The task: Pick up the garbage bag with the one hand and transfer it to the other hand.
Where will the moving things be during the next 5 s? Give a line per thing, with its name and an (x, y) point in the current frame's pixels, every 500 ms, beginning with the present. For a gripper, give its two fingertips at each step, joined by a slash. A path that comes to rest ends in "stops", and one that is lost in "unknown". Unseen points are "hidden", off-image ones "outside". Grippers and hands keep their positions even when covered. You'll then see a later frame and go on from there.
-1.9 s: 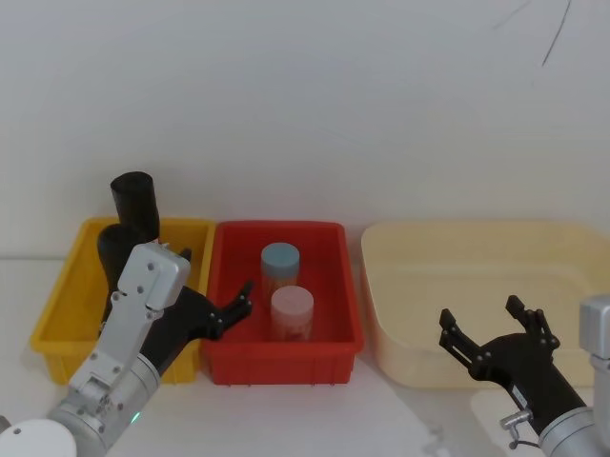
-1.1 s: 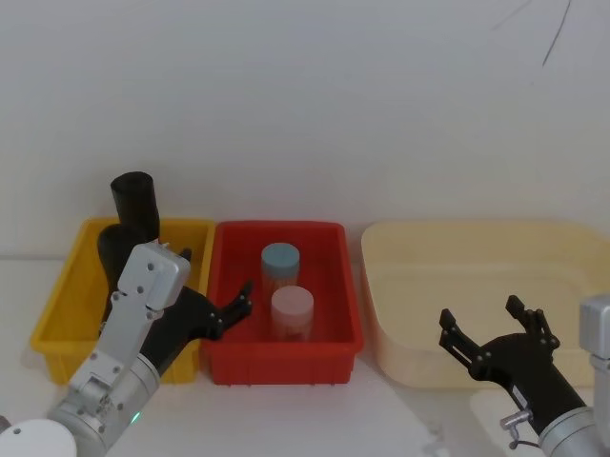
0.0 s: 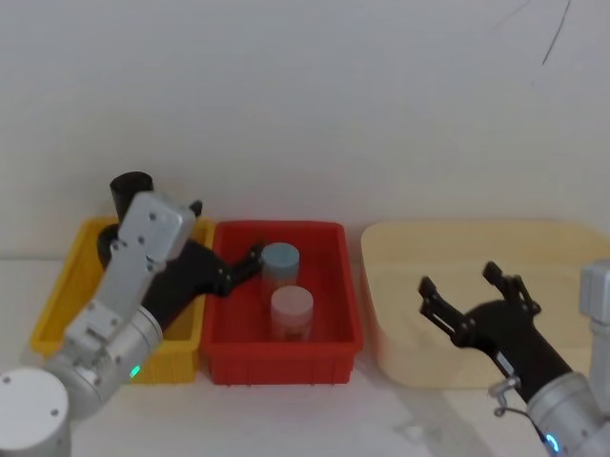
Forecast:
left gripper: (197, 206)/(258, 248) (116, 130)/(187, 171) (12, 109)/(88, 140) (20, 144)/(88, 166) (42, 178)/(106, 201) (68, 205)/(125, 236) (84, 220)/(139, 253) (103, 224)/(156, 253) (113, 225)/(167, 252) stops
right gripper: (425, 284)/(491, 269) (348, 218)/(410, 202) (282, 192)/(343, 175) (271, 213)/(331, 194) (272, 236)/(330, 215) (276, 248)/(334, 227) (276, 253)/(333, 233) (270, 258)/(326, 237) (266, 272)/(319, 247) (269, 292)/(318, 264) (274, 308)/(321, 280)

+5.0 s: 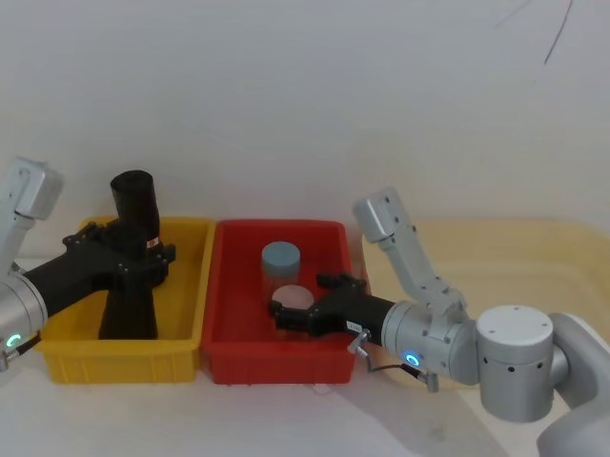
black garbage bag roll: (127, 287) (127, 287) (127, 287) (130, 288) (132, 288) (134, 279) (159, 207) (216, 141) (296, 122) (358, 128) (377, 132)
pink-lidded toothpick jar: (292, 315) (292, 315) (292, 315) (290, 316) (289, 317) (289, 305) (309, 238) (378, 165) (478, 163) (512, 273) (523, 296)
left gripper: (117, 225)/(171, 252) (117, 225)/(171, 252) (117, 225)/(171, 252) (129, 230)/(164, 247) (135, 233)/(160, 245) (137, 220)/(161, 232) (159, 149)/(184, 162) (212, 78)/(239, 95) (291, 58)/(316, 73) (357, 65)/(378, 81) (382, 70)/(399, 87)
right gripper: (274, 308)/(321, 280) (272, 315)/(318, 286) (269, 318)/(315, 288) (272, 314)/(309, 291) (274, 312)/(307, 292) (274, 296)/(308, 276) (295, 225)/(331, 204) (365, 154)/(404, 132) (463, 151)/(507, 131) (514, 177)/(570, 156) (523, 189)/(588, 164)

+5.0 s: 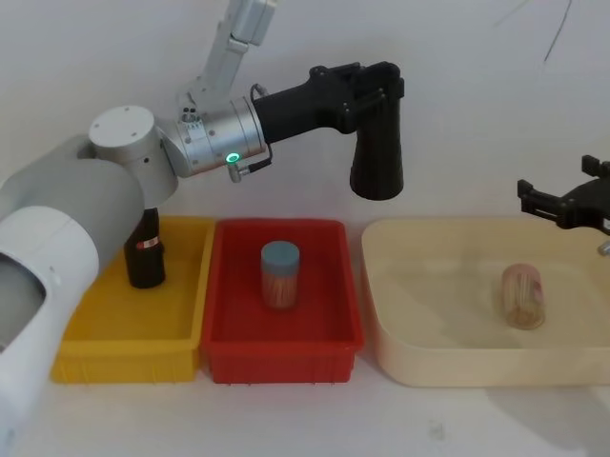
black garbage bag roll: (377, 132) (380, 133) (380, 133) (380, 133) (380, 133) (378, 135) (370, 137) (366, 139) (383, 137) (441, 148) (496, 246)
left gripper: (382, 70)/(399, 87) (386, 72)/(404, 89) (387, 72)/(405, 89) (387, 72)/(405, 89) (387, 72)/(405, 89) (387, 72)/(405, 89) (388, 72)/(405, 89) (387, 71)/(407, 91) (383, 67)/(410, 97) (379, 64)/(413, 102) (379, 64)/(413, 102)
right gripper: (523, 189)/(588, 164) (474, 189)/(536, 159) (416, 201)/(474, 173) (381, 189)/(441, 161) (354, 167)/(412, 140) (345, 160)/(396, 136) (345, 155)/(384, 136) (346, 151)/(376, 136) (364, 149)/(394, 135) (422, 147)/(459, 132) (499, 153)/(564, 137)

